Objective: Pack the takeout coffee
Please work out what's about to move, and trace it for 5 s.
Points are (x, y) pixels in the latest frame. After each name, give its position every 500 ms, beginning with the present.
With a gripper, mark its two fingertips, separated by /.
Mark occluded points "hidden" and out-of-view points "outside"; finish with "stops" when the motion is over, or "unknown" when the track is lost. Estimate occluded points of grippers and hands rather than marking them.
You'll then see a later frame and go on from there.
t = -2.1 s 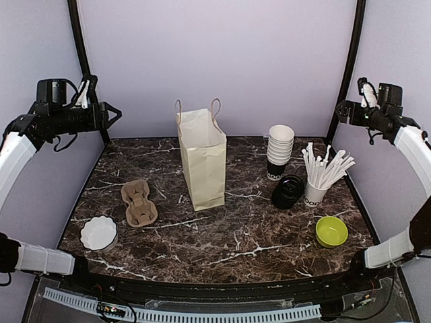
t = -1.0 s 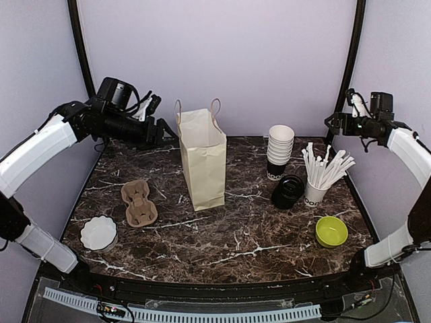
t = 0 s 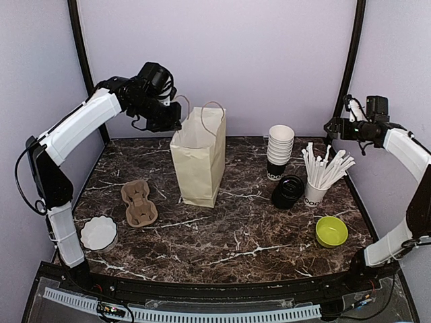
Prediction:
cream paper bag: (199, 156) (180, 143) (162, 133) (156, 135) stops
black paper coffee cup: (280, 141) (280, 141) (280, 141) (280, 141) (280, 141) (280, 141) (280, 141) (281, 140) (284, 135) (284, 126) (281, 119)
robot's left gripper: (180, 128)/(180, 128) (159, 111)/(159, 111) (150, 109)/(151, 109) (133, 97)/(148, 97) (145, 97)/(161, 101) (162, 120)/(176, 128) stops
robot's right gripper: (324, 127)/(344, 129) (323, 126)/(342, 128) (318, 128)/(333, 126) (303, 119)/(310, 114) (281, 138)/(286, 131) (278, 140)/(280, 136) (279, 139)/(281, 137) (280, 139)/(281, 138) (281, 136)/(281, 135) (285, 121)/(285, 121) (285, 119)/(285, 119)

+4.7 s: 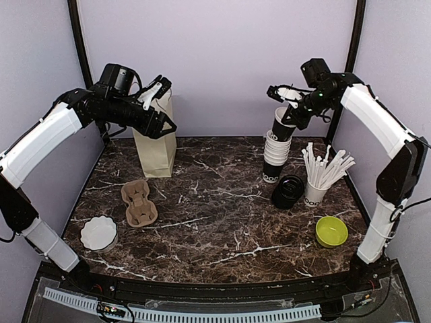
black paper coffee cup: (283, 124) (279, 115) (244, 169) (220, 209) (217, 215) stops
robot's left gripper: (162, 121)/(176, 129) (162, 122)/(175, 131) (152, 114)/(168, 121) (153, 117)/(169, 124) (155, 120)/(171, 128) (158, 121)/(173, 129) (164, 123)/(177, 130) (166, 123)/(179, 131) (166, 124)/(179, 131) (167, 127)/(180, 135) (167, 130)/(180, 138)
robot's right gripper: (283, 122)/(283, 122) (296, 105)/(296, 105) (244, 171)/(244, 171) (218, 212)/(218, 212) (217, 216)/(217, 216) (215, 217)/(213, 207) (274, 192)/(274, 188) (288, 178)/(289, 173) (289, 178)/(291, 172) (288, 178)/(289, 173) (288, 181)/(289, 175)

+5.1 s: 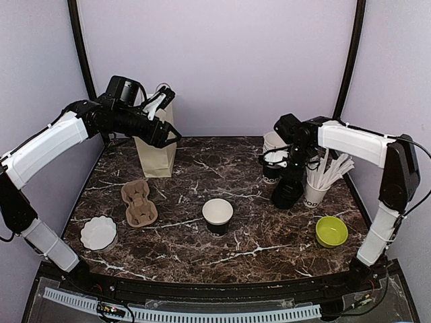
black plastic lid: (291, 186) (291, 186) (291, 186) (291, 186) (291, 186) (283, 177) (258, 146) (236, 117) stops
robot's left gripper: (168, 130)/(180, 138) (168, 130)/(181, 138) (169, 129)/(182, 136) (169, 129)/(182, 137) (170, 129)/(183, 136) (170, 130)/(184, 138) (181, 124)/(196, 143) (202, 104)/(218, 130) (216, 108)/(233, 134) (225, 110)/(238, 134) (227, 112)/(239, 132)
robot's right gripper: (287, 181)/(289, 174) (284, 175)/(285, 168) (290, 203)/(290, 194) (289, 205)/(290, 196) (289, 201)/(290, 194) (288, 194)/(288, 193) (259, 159)/(259, 158) (241, 121)/(240, 121) (242, 121)/(241, 121) (242, 119)/(241, 119) (242, 118)/(241, 118)

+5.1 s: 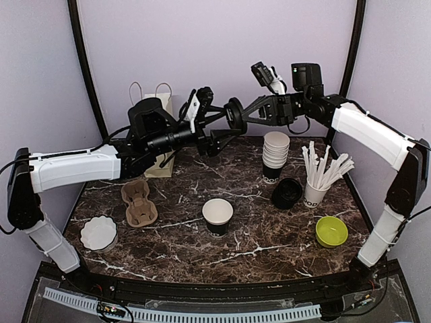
black plastic lid: (236, 116) (237, 118) (244, 121) (259, 133) (252, 136) (244, 148) (232, 203) (228, 201) (225, 201) stops
robot's left gripper: (227, 112)/(239, 132) (227, 111)/(240, 131) (222, 121)/(235, 138) (203, 154)/(214, 171) (205, 116)/(221, 140) (226, 119)/(237, 146) (233, 119)/(245, 147) (203, 127)/(220, 152) (181, 124)/(203, 142) (174, 123)/(196, 139) (172, 127)/(194, 143)
robot's right gripper: (243, 118)/(241, 118) (242, 119)/(241, 119) (263, 115)/(262, 116) (267, 128)/(266, 129) (255, 132)/(254, 133) (252, 129)/(250, 133) (247, 135)/(246, 133) (252, 153)/(253, 146) (249, 192)/(248, 181) (245, 202)/(241, 190) (240, 210)/(235, 199)

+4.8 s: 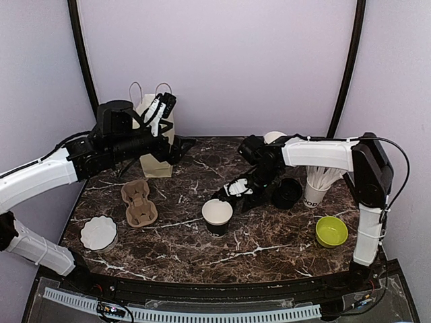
black paper coffee cup: (218, 217) (218, 217) (218, 217) (218, 217) (218, 217) (218, 217) (215, 216) (204, 216) (191, 220) (186, 220) (184, 220)
robot's left gripper: (172, 126)/(194, 141) (172, 129)/(194, 144) (172, 129)/(194, 144) (170, 137)/(190, 151) (191, 183)/(206, 188) (200, 197)/(212, 199) (207, 204)/(209, 205) (194, 199)/(195, 199) (180, 209)/(180, 209) (174, 204)/(183, 207) (166, 183)/(179, 188)
robot's right gripper: (243, 211)/(238, 200) (237, 210)/(232, 200) (236, 210)/(232, 201) (235, 208)/(231, 198) (237, 196)/(232, 184) (242, 192)/(239, 180) (241, 190)/(239, 179) (238, 190)/(236, 179) (232, 214)/(229, 203) (232, 214)/(229, 204) (230, 211)/(229, 208)

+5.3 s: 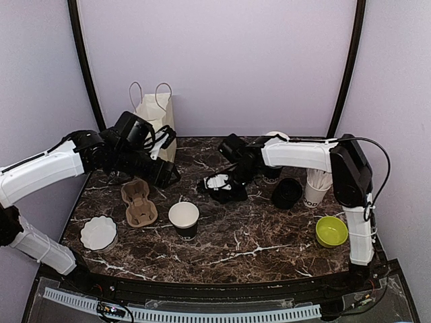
black plastic lid: (218, 193) (213, 125) (211, 122) (212, 119) (213, 119) (204, 119) (189, 120) (182, 165) (182, 201) (183, 209) (184, 212)
robot's left gripper: (162, 171)/(179, 179) (168, 130)/(185, 151) (196, 120)/(214, 146) (200, 114)/(219, 135) (199, 110)/(219, 129) (201, 112)/(218, 128) (176, 110)/(194, 122) (175, 171)/(189, 184) (176, 193)/(188, 207) (178, 201)/(189, 216) (180, 201)/(191, 217)
robot's right gripper: (222, 202)/(222, 200) (216, 127)/(215, 126) (217, 126)/(215, 126) (216, 122)/(215, 122) (219, 124)/(217, 124) (225, 123)/(213, 122) (201, 112)/(205, 105) (219, 143)/(232, 130) (223, 166)/(231, 158) (223, 170)/(231, 162) (223, 172)/(231, 164)

